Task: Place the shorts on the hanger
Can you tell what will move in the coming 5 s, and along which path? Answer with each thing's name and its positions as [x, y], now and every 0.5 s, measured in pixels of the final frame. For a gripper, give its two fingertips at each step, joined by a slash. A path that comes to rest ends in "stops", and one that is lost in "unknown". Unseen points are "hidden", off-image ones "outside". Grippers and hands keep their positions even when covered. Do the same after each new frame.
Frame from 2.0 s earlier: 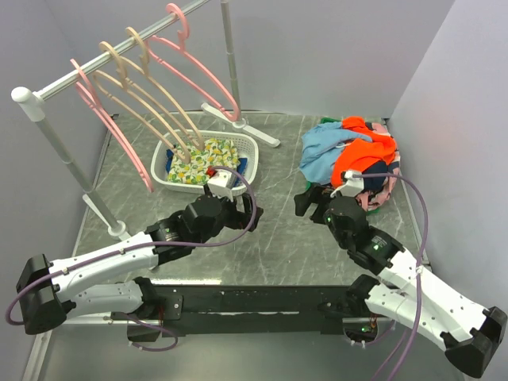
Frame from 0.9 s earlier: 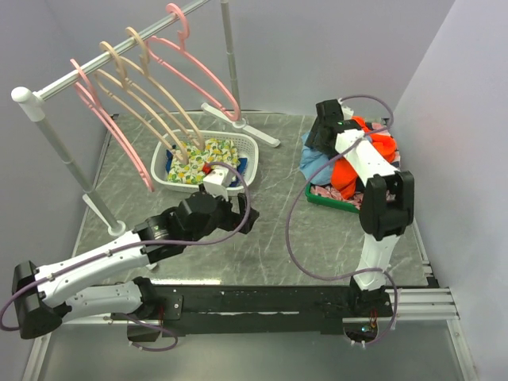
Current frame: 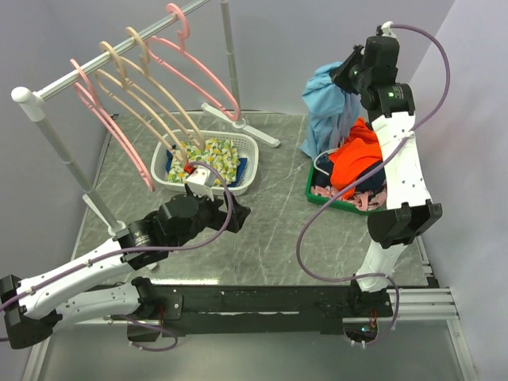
light blue shorts: [329, 110] [323, 94] [313, 191] [272, 232] [266, 238] [266, 238] [263, 239] [265, 215] [278, 219] [275, 237] [276, 240]
robot's left gripper: [223, 202]/[249, 209] [223, 204]/[248, 214] [216, 201]/[240, 213] [217, 210]/[239, 221] [262, 206]/[279, 211] [261, 211]/[268, 213] [253, 207]/[255, 207] [233, 178]/[235, 178] [219, 141]/[221, 141] [233, 243]/[234, 244] [243, 251]/[257, 264]
robot's right gripper: [333, 74]/[333, 74] [340, 43]/[340, 43] [327, 128]/[327, 128] [252, 193]/[278, 193] [306, 216]/[325, 228] [314, 229]/[331, 242] [315, 245]/[324, 251] [331, 191]/[331, 191] [358, 124]/[358, 124] [306, 231]/[306, 231] [292, 228]/[292, 228]

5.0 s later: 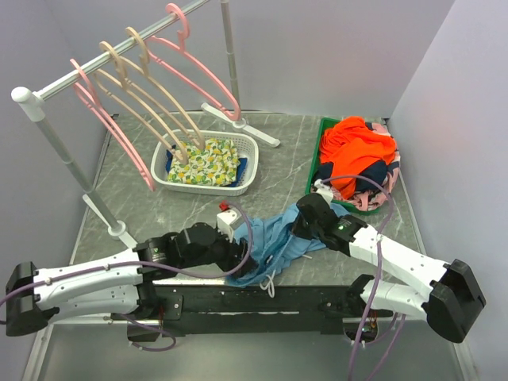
pink plastic hanger: [193, 70] [193, 70] [193, 70] [193, 70] [193, 68] [206, 65] [215, 68] [226, 86] [241, 114] [235, 159] [219, 219]
robot's left gripper: [243, 251]/[257, 264] [269, 129]/[293, 134] [203, 81]/[225, 67] [197, 78]/[214, 60] [206, 73]/[218, 59] [214, 66]/[220, 60] [219, 68]/[224, 64] [238, 91]/[242, 89] [255, 119]/[259, 118] [244, 164]/[247, 164] [216, 235]/[217, 236]
robot's right gripper: [292, 228]/[292, 228] [290, 227]/[290, 227] [289, 227]/[289, 227] [288, 226]/[288, 226] [287, 226]/[287, 226] [287, 225]/[287, 225] [286, 222]/[286, 222] [287, 222]/[287, 222] [291, 219]/[291, 219] [294, 218]/[294, 218] [299, 216]/[299, 216]

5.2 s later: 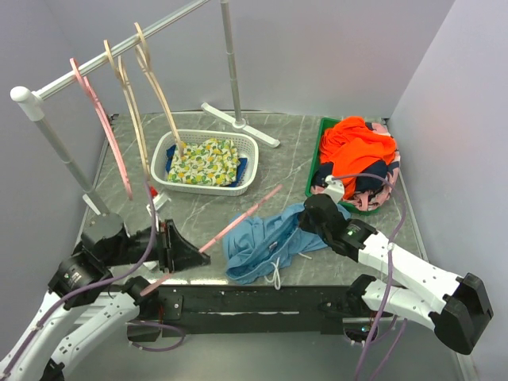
light blue shorts: [275, 240] [276, 239] [276, 239] [276, 239] [276, 238] [277, 232] [278, 222] [280, 222] [283, 222] stops
pink plastic hanger: [213, 240] [220, 258] [232, 255] [246, 249] [252, 243] [247, 234] [245, 224] [251, 225] [263, 227] [280, 234] [284, 235]
robot's left gripper: [210, 257]/[211, 259] [216, 275]/[217, 274] [227, 266]/[228, 266] [247, 256]/[248, 256] [252, 253]/[253, 254] [239, 247]/[239, 249] [240, 244]/[240, 246] [243, 244]/[244, 247] [260, 245]/[262, 248] [267, 238]/[279, 251] [247, 249]/[256, 253]
robot's right gripper: [301, 216]/[301, 216] [304, 216]/[304, 216] [299, 217]/[299, 217] [297, 218]/[297, 218] [278, 222]/[278, 222] [258, 228]/[276, 229] [285, 188]/[301, 199] [289, 175]/[304, 188] [291, 188]/[297, 194] [294, 201]/[294, 201] [293, 201]/[294, 201]

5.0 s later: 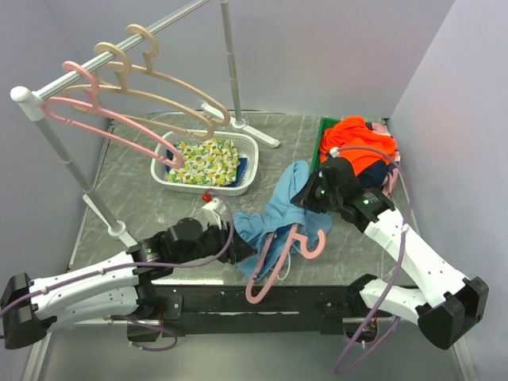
light blue shorts: [284, 220] [283, 220] [281, 220] [280, 220] [283, 218] [287, 209] [290, 191] [287, 191] [280, 199] [286, 200] [285, 201]
pink plastic hanger: [283, 235] [288, 239] [292, 241] [290, 237] [288, 226] [286, 207] [291, 176] [292, 171] [284, 182] [284, 187] [283, 188]
robot's left gripper: [248, 247]/[257, 250] [238, 272]/[254, 277] [243, 271]/[261, 279] [245, 274]/[245, 274] [246, 276]/[246, 276] [252, 265]/[252, 265] [257, 210]/[262, 211] [259, 158]/[285, 167] [230, 202]/[255, 225] [223, 226]/[247, 246] [242, 220]/[250, 226]
robot's right gripper: [293, 201]/[294, 201] [297, 206]/[298, 206] [301, 207]/[301, 207] [302, 207]/[303, 207] [311, 188]/[311, 188] [311, 167]/[312, 168] [308, 159]/[309, 160] [313, 135]/[314, 136] [304, 160]/[305, 161] [303, 164]/[304, 165] [302, 166]/[303, 167]

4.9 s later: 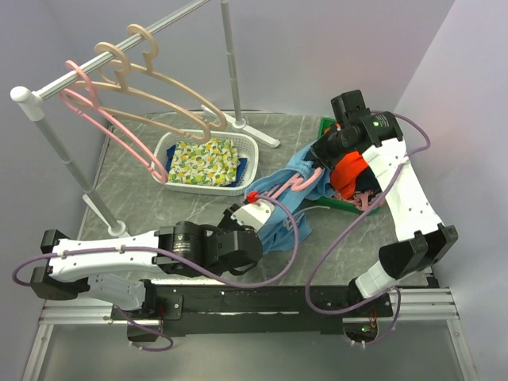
light blue shorts: [286, 200] [283, 204] [276, 202] [261, 193] [249, 205] [248, 205] [243, 213] [268, 188] [284, 119] [271, 127] [270, 148]
pink plastic hanger: [283, 187] [281, 189] [270, 181] [259, 144] [255, 155] [257, 158] [247, 167] [271, 133] [273, 70] [262, 79] [261, 100]
robot's left gripper: [235, 222]/[244, 228] [252, 219]/[253, 221] [246, 217]/[248, 218] [230, 184]/[232, 185] [230, 194]/[232, 195] [230, 200]/[232, 201] [216, 206]/[218, 207] [256, 179]/[258, 179] [274, 116]/[276, 116] [272, 115]/[274, 114] [273, 132]/[275, 131]
robot's right gripper: [303, 164]/[304, 165] [297, 163]/[299, 165] [295, 132]/[316, 152] [307, 137]/[330, 139] [270, 146]/[295, 140] [295, 124]/[300, 124] [290, 138]/[316, 136] [314, 139]/[338, 146] [316, 154]/[338, 163] [296, 184]/[317, 189] [294, 187]/[314, 193]

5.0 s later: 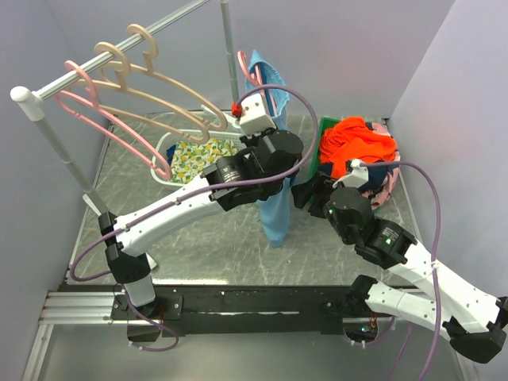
light blue shorts: [270, 148] [266, 133] [251, 122] [241, 116] [232, 105] [222, 94] [219, 97] [218, 100] stops
pink plastic hanger: [261, 100] [251, 81] [236, 69] [228, 61] [218, 51] [208, 42] [200, 43] [200, 48] [199, 51] stops
robot's left gripper: [273, 132]/[275, 131] [268, 114]/[271, 113] [257, 106]/[259, 105] [250, 97]/[252, 96] [234, 81]/[236, 80] [227, 74]/[229, 73] [221, 74]/[223, 73] [225, 78]/[233, 73] [229, 86]/[259, 74] [233, 87]/[265, 77] [253, 112]/[285, 114]
robot's right gripper: [294, 187]/[314, 193] [305, 177]/[326, 184] [301, 175]/[323, 182] [303, 173]/[325, 180] [302, 173]/[325, 180] [301, 173]/[324, 180] [300, 174]/[323, 180] [298, 174]/[321, 181] [296, 173]/[318, 179] [296, 173]/[319, 179] [304, 175]/[327, 183]

